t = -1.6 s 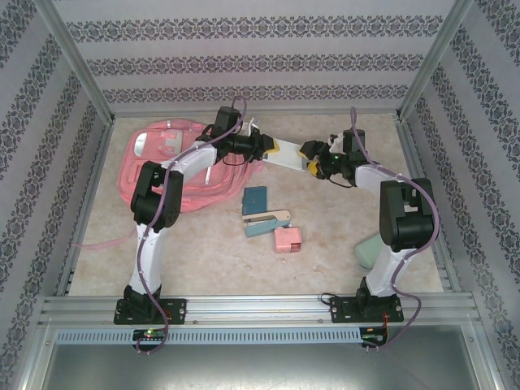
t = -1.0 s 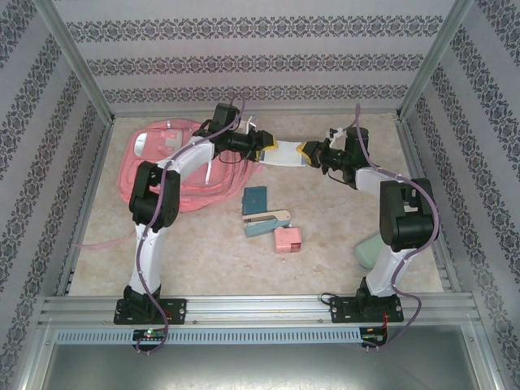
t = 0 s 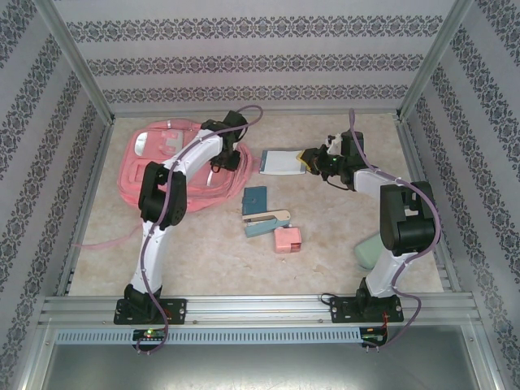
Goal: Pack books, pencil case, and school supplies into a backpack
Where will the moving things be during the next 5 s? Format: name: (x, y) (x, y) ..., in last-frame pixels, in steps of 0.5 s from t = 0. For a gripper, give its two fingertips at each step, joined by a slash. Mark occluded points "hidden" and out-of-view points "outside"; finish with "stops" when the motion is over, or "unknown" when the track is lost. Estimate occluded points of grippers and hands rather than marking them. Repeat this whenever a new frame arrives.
white book: (283, 163) (260, 160) (237, 158) (214, 156) hidden hidden hidden hidden hidden hidden hidden
robot's left gripper: (225, 165)/(233, 167) (225, 155)/(226, 155) (202, 124)/(202, 124) (190, 118)/(190, 117) (191, 119)/(191, 119) (190, 119)/(190, 119) (192, 125)/(193, 125) (203, 133)/(204, 133) stops
robot's right gripper: (299, 157)/(300, 159) (292, 156)/(293, 158) (267, 147)/(268, 149) (228, 147)/(230, 149) (188, 153)/(189, 154) (194, 144)/(211, 158) (234, 144)/(254, 156) (276, 169)/(299, 178) (259, 213)/(280, 205) (254, 219)/(272, 206) (266, 209)/(279, 201)

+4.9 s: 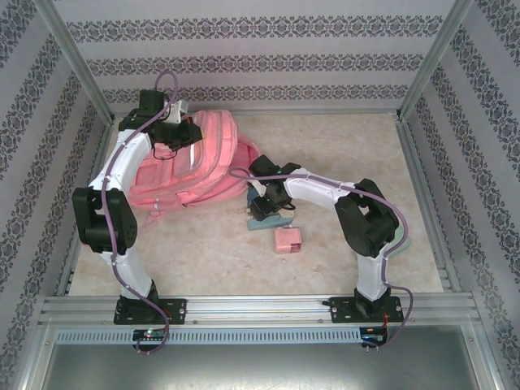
blue and cream stapler: (270, 218) (278, 213) (286, 208) (270, 189) (239, 160) (207, 170) stops
dark teal wallet: (258, 197) (266, 188) (273, 178) (277, 174) stops
robot's left gripper: (205, 136)/(205, 135) (205, 136)/(205, 135) (205, 136)/(206, 135) (202, 128)/(202, 128) (191, 119)/(191, 119) (191, 122)/(192, 122) stops
robot's right gripper: (260, 214)/(275, 204) (287, 197)/(295, 195) (291, 199)/(294, 199) (283, 176)/(286, 176) (246, 152)/(248, 153) (213, 160)/(215, 161) (205, 162)/(217, 167) (210, 155)/(220, 160) (205, 164)/(213, 168) (213, 167)/(215, 168) (208, 164)/(218, 168)

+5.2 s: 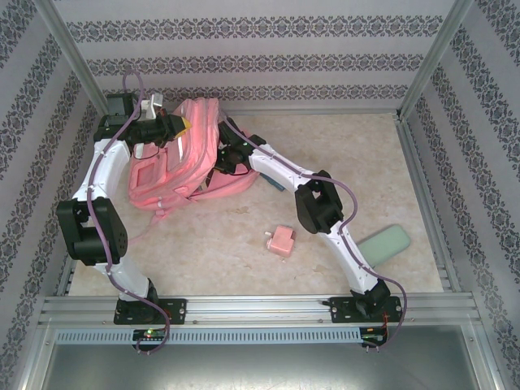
green pencil case: (382, 246) (382, 246) (382, 246) (382, 246) (381, 245) (365, 226) (342, 201) (344, 203) (345, 204) (346, 202) (348, 198)
robot's left gripper: (192, 125)/(192, 125) (192, 125)/(192, 125) (194, 128)/(194, 128) (200, 131)/(200, 131) stops
robot's right gripper: (202, 163)/(212, 166) (204, 164)/(217, 168) (260, 153)/(287, 161) (349, 201)/(375, 216) (379, 229)/(398, 254) (344, 208)/(366, 228) (326, 196)/(351, 208) (328, 200)/(353, 212) (332, 201)/(356, 216) (328, 203)/(352, 218) (335, 201)/(347, 208)

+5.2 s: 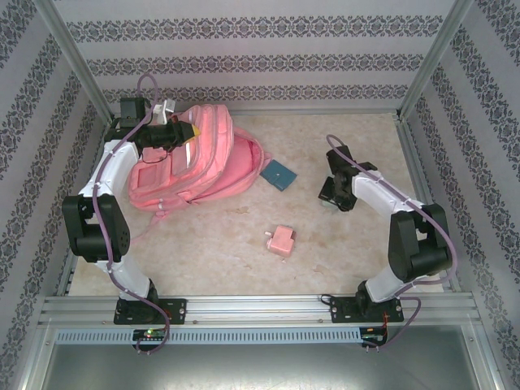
green pencil case: (340, 193) (276, 152) (245, 154) (227, 157) (228, 159) (228, 159) (231, 159) stops
dark teal wallet: (278, 175) (278, 175) (278, 175) (278, 175) (278, 175) (278, 175) (280, 176) (281, 181) (287, 186) (258, 154) hidden
robot's right gripper: (327, 197)/(340, 203) (272, 170)/(285, 174) (228, 167)/(240, 171) (215, 168)/(235, 175) (224, 166)/(246, 172) (274, 167)/(293, 171) (286, 169)/(303, 171) (283, 174)/(291, 175) (295, 180)/(296, 180) (268, 150)/(268, 151) (223, 152)/(225, 153)

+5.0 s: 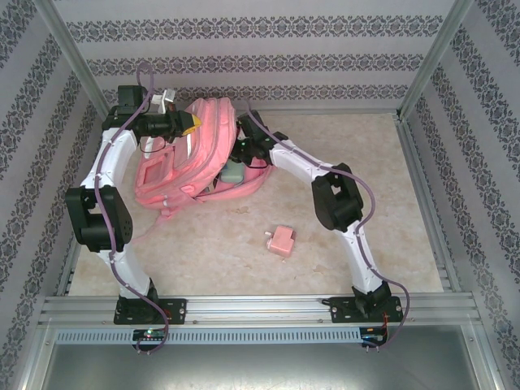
pink pencil sharpener: (281, 241) (281, 241) (281, 241) (281, 241) (281, 241) (280, 237) (282, 236) (279, 223) (271, 190) (263, 156) (257, 158)
robot's right gripper: (223, 152)/(225, 153) (229, 149)/(242, 155) (266, 183)/(284, 188) (282, 224)/(309, 230) (276, 227)/(302, 237) (270, 228)/(298, 236) (268, 229)/(297, 233) (277, 232)/(292, 232) (262, 174)/(279, 177) (259, 152)/(275, 152) (252, 155)/(268, 153)

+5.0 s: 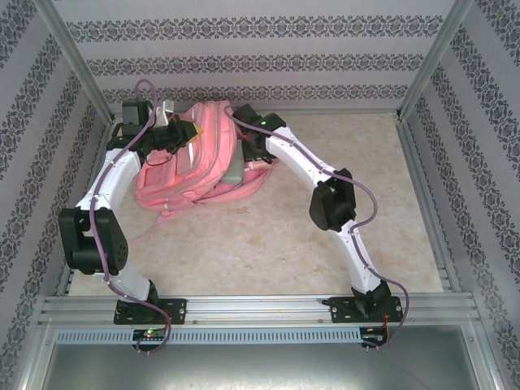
pink backpack: (201, 158) (200, 161) (199, 161) (199, 162) (207, 163) (232, 165) (237, 166) (242, 166) (253, 164) (261, 161) (264, 159)
green pencil case: (232, 163) (230, 167) (230, 167) (230, 168) (234, 174) (253, 187) hidden hidden hidden hidden hidden
pink pencil sharpener: (257, 158) (250, 165) (250, 165) (250, 166) (254, 174) (272, 194) (274, 198) (275, 201) (292, 195) hidden hidden
robot's left gripper: (203, 131)/(203, 131) (203, 133)/(203, 133) (203, 134)/(203, 134) (202, 136)/(202, 135) (207, 135)/(208, 134) (262, 134)/(262, 133) (254, 148)/(261, 147) (200, 158)/(210, 156) (194, 186)/(203, 181) (207, 184)/(214, 178) (220, 186)/(226, 179)
robot's right gripper: (253, 155)/(269, 153) (239, 163)/(264, 159) (253, 146)/(276, 146) (260, 154)/(273, 154) (270, 161)/(270, 161) (301, 198)/(302, 198) (274, 220)/(275, 220) (277, 215)/(282, 216) (314, 195)/(315, 195) (324, 167)/(336, 172) (291, 184)/(304, 183)

